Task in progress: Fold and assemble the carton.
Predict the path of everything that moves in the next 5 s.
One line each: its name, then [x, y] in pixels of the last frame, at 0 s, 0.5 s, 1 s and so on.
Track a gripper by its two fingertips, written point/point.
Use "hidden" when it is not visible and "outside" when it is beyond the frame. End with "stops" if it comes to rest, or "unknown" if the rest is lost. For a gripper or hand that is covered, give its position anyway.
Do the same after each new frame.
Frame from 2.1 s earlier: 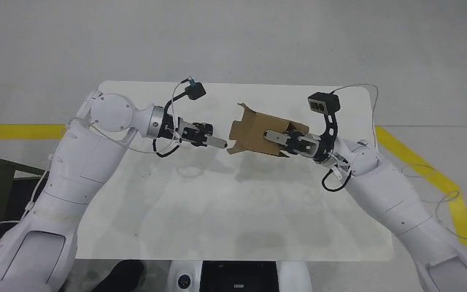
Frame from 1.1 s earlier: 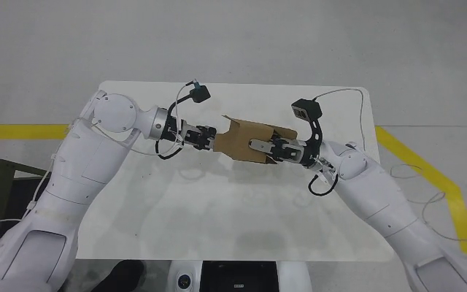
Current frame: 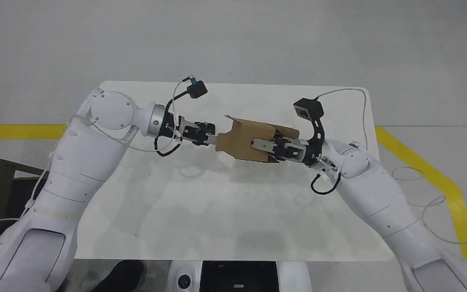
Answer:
brown cardboard carton: [255, 140] [254, 155] [250, 162] [250, 161] [245, 161] [250, 157] [265, 147] [258, 150] [255, 152] [251, 155] [250, 156]
robot's left gripper: [213, 135]/[227, 145] [203, 124]/[217, 130] [207, 129]/[220, 137] [209, 139]/[222, 149] [212, 142]/[226, 153] [210, 138]/[223, 148] [207, 134]/[219, 145] [205, 138]/[221, 148] [206, 140]/[222, 150] [212, 144]/[226, 155] [217, 146]/[230, 157]
robot's right gripper: [251, 142]/[251, 142] [251, 158]/[251, 157] [246, 168]/[246, 168] [245, 165]/[245, 164] [241, 165]/[241, 165] [248, 157]/[248, 156] [258, 147]/[258, 147] [250, 150]/[250, 150] [248, 155]/[248, 154] [243, 158]/[243, 158] [242, 159]/[242, 158]

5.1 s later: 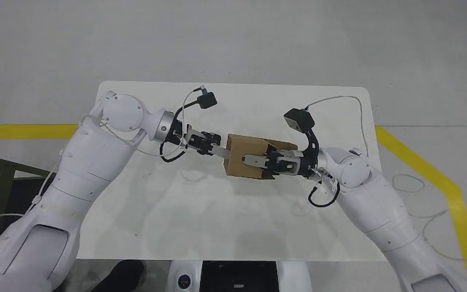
brown cardboard carton: [250, 156] [250, 157] [251, 154] [252, 150] [252, 147] [242, 147] [242, 150] [243, 150] stops
robot's left gripper: [218, 146]/[231, 157] [221, 147]/[233, 157] [220, 146]/[233, 156] [207, 129]/[220, 142] [203, 107]/[214, 135] [198, 101]/[210, 133] [199, 101]/[210, 138] [208, 116]/[215, 161] [215, 133]/[217, 178] [224, 131]/[228, 175] [228, 132]/[234, 174]
robot's right gripper: [242, 158]/[242, 158] [243, 158]/[243, 158] [245, 156]/[245, 156] [246, 152]/[246, 152] [243, 144]/[243, 144] [233, 144]/[233, 144] [231, 146]/[231, 146] [233, 141]/[234, 144] [241, 143]/[242, 146] [247, 146]/[249, 148] [261, 146]/[261, 146]

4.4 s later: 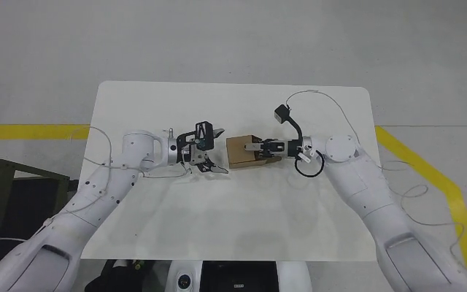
robot's left gripper: [222, 131]/[226, 175] [227, 131]/[233, 174] [229, 132]/[236, 174] [230, 132]/[238, 173] [231, 134]/[239, 174] [231, 132]/[237, 173] [227, 131]/[235, 170] stops
robot's right gripper: [245, 146]/[247, 148] [258, 145]/[259, 145] [268, 163]/[268, 163] [263, 163]/[263, 163] [255, 159]/[255, 159] [250, 159]/[250, 159] [258, 149]/[258, 149] [254, 147]/[254, 147] [244, 153]/[244, 153] [239, 152]/[239, 152] [250, 146]/[250, 146]

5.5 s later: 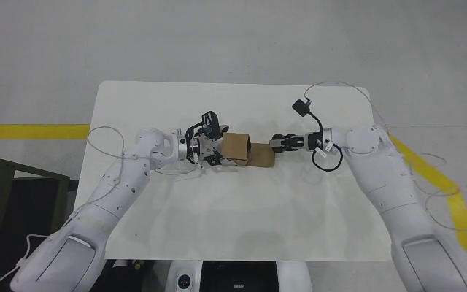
robot's right gripper: [268, 143]/[270, 143] [273, 155]/[277, 156] [268, 158]/[273, 159] [260, 152]/[265, 153] [252, 148]/[256, 149] [251, 149]/[253, 150] [251, 149]/[252, 150] [252, 151]/[254, 152] [252, 151]/[254, 151] [249, 150]/[252, 149] [244, 149]/[246, 149]

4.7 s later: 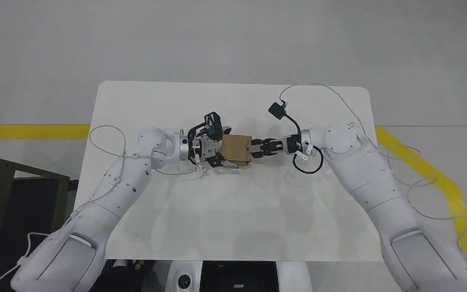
robot's left gripper: [230, 131]/[237, 169] [229, 131]/[236, 169] [229, 131]/[236, 169] [224, 123]/[234, 159] [196, 96]/[213, 126] [172, 82]/[195, 107] [148, 67]/[175, 90] [137, 60]/[166, 82] stops
robot's right gripper: [247, 149]/[249, 149] [244, 148]/[246, 148] [242, 149]/[245, 149] [254, 141]/[257, 142] [274, 123]/[276, 120] [300, 109]/[317, 94] [313, 101]/[343, 75] [321, 100]/[354, 73] stops

